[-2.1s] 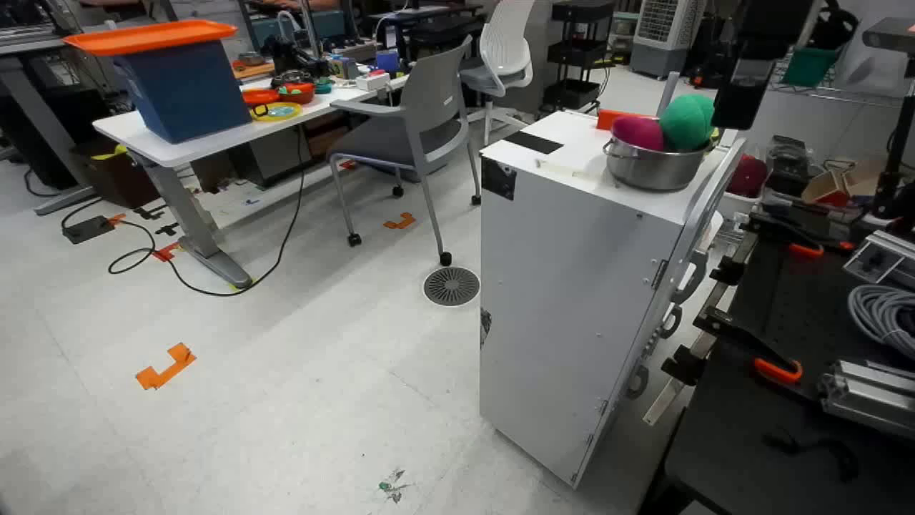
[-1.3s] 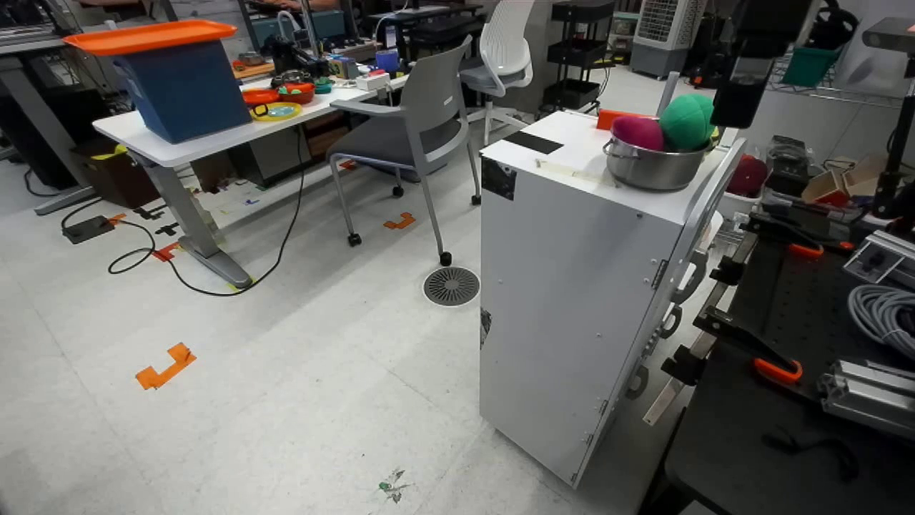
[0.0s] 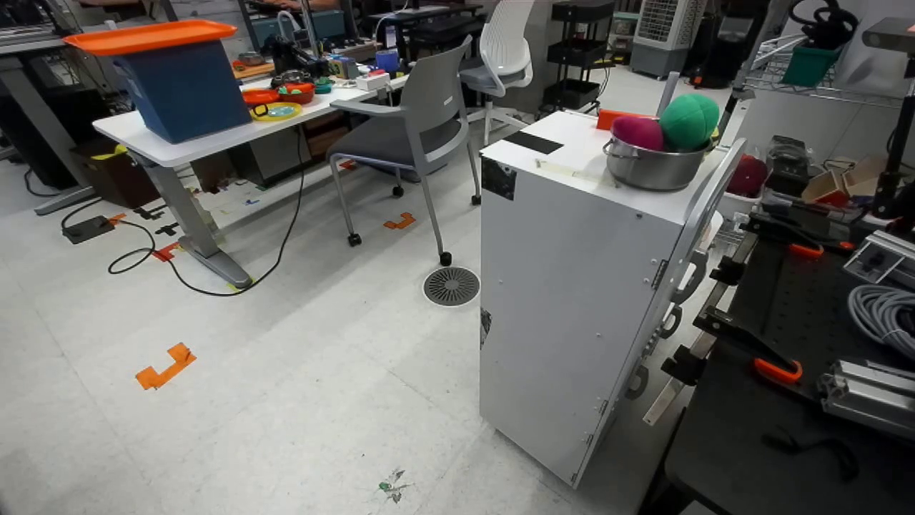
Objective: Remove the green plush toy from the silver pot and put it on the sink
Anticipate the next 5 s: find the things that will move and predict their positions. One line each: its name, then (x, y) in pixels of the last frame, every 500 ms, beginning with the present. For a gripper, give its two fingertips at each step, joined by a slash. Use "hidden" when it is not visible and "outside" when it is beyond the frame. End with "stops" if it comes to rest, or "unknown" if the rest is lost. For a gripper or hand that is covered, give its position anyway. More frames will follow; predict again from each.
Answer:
gripper: (732, 58)/(716, 77) outside/(733, 1) outside outside outside (766, 31)/(724, 38) (749, 49)/(707, 59) (760, 50)/(720, 65) (759, 75)/(721, 93) (745, 87)/(706, 107) (717, 87)/(675, 105)

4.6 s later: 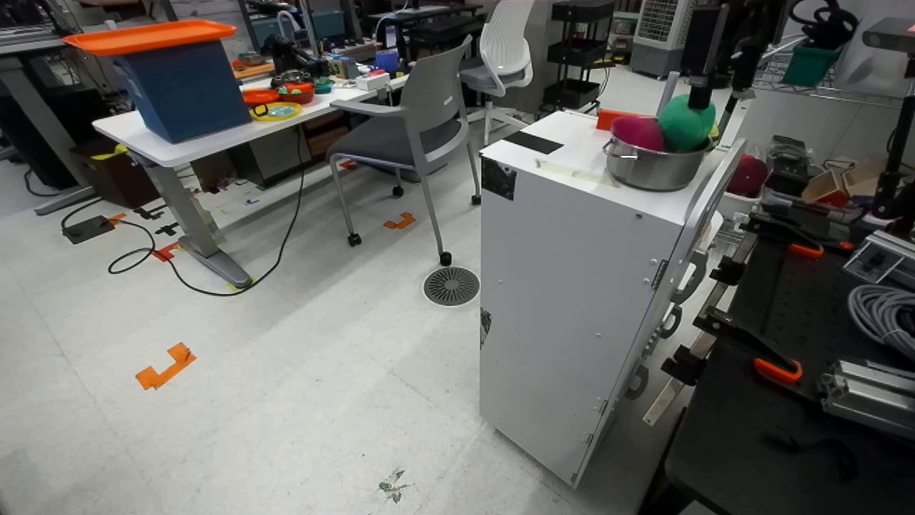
green plush toy: (688, 123) (688, 123) (688, 123) (687, 123) (682, 94) (677, 57) (685, 27) (713, 7) (744, 2) (762, 3) (750, 1)
gripper: (739, 87)/(699, 107) (715, 88)/(673, 107) (706, 97)/(665, 115) (691, 111)/(672, 120) (678, 107)/(671, 110) (676, 57)/(669, 59) (686, 17)/(679, 18) outside outside outside outside

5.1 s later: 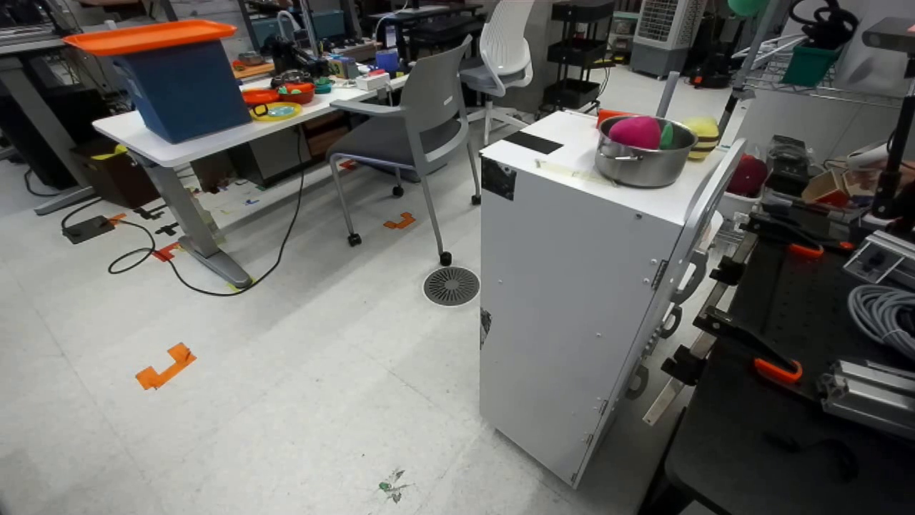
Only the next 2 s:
gripper: outside outside outside outside (749, 21)/(690, 22)

